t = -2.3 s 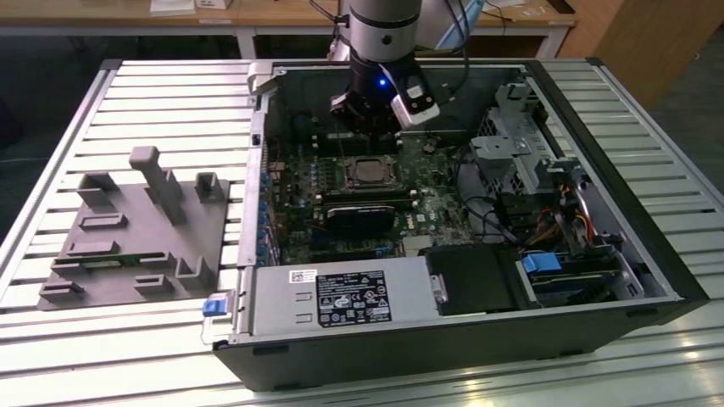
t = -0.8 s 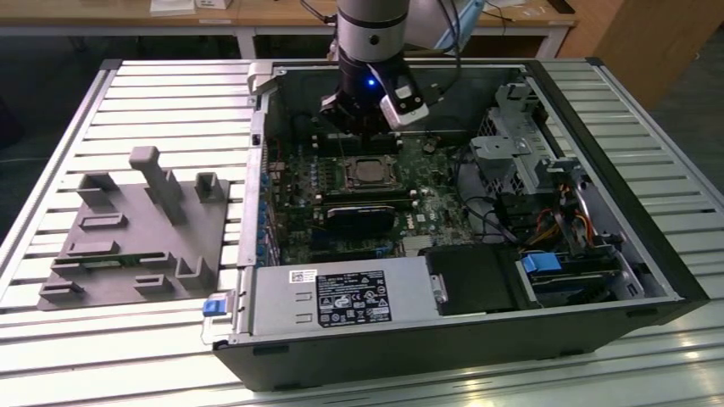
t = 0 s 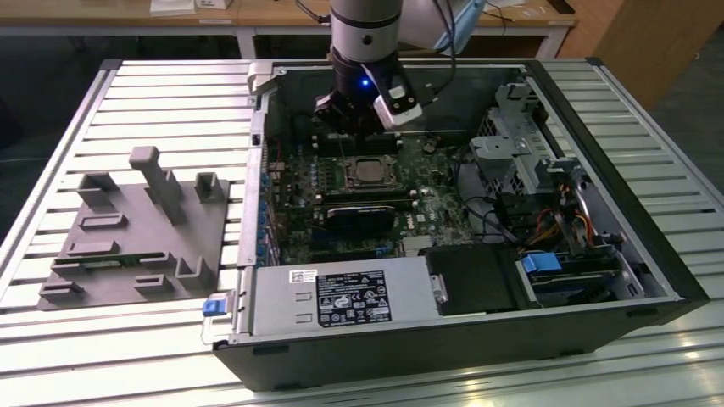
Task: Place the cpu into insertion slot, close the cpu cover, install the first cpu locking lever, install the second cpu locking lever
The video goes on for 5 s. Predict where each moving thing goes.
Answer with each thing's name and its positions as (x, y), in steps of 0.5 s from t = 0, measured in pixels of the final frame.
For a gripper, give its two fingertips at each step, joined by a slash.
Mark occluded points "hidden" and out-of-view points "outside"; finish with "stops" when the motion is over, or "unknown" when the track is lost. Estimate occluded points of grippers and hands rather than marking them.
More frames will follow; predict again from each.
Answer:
gripper: (361, 148)/(361, 148) (354, 149)/(354, 149) (346, 149)/(346, 149) (339, 149)/(338, 149) (334, 147)/(334, 147) (331, 141)/(331, 141) (329, 133)/(329, 133) stops

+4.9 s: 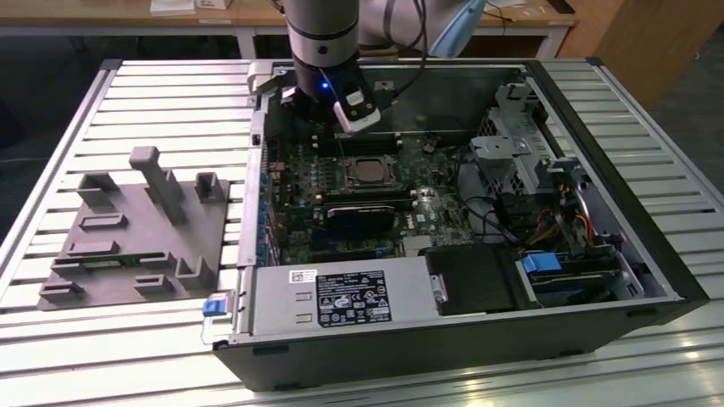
first metal CPU locking lever: (340, 142) (345, 142) (353, 144) (363, 149) stops
gripper: (331, 132)/(331, 132) (341, 132)/(341, 132) (352, 132)/(352, 132) (360, 132)/(360, 132) (361, 135)/(361, 135) (364, 137)/(364, 137) (367, 139)/(367, 139) (371, 139)/(371, 139) stops

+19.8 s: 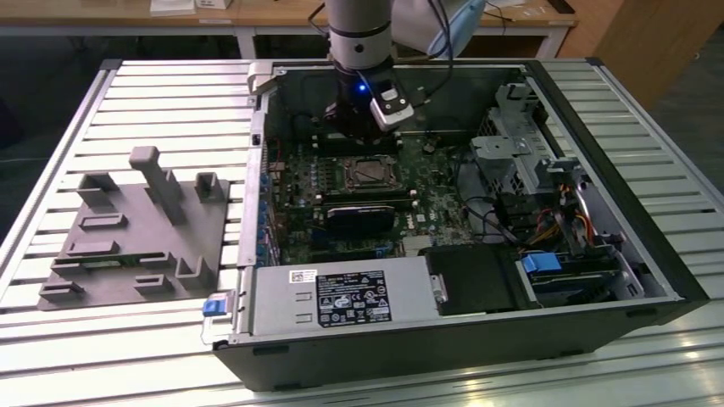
gripper: (371, 153)/(371, 153) (371, 155)/(371, 155) (371, 159)/(371, 159) (372, 162)/(372, 162) (372, 166)/(372, 166) (373, 169)/(373, 169) (373, 167)/(373, 167) (374, 161)/(374, 161) stops

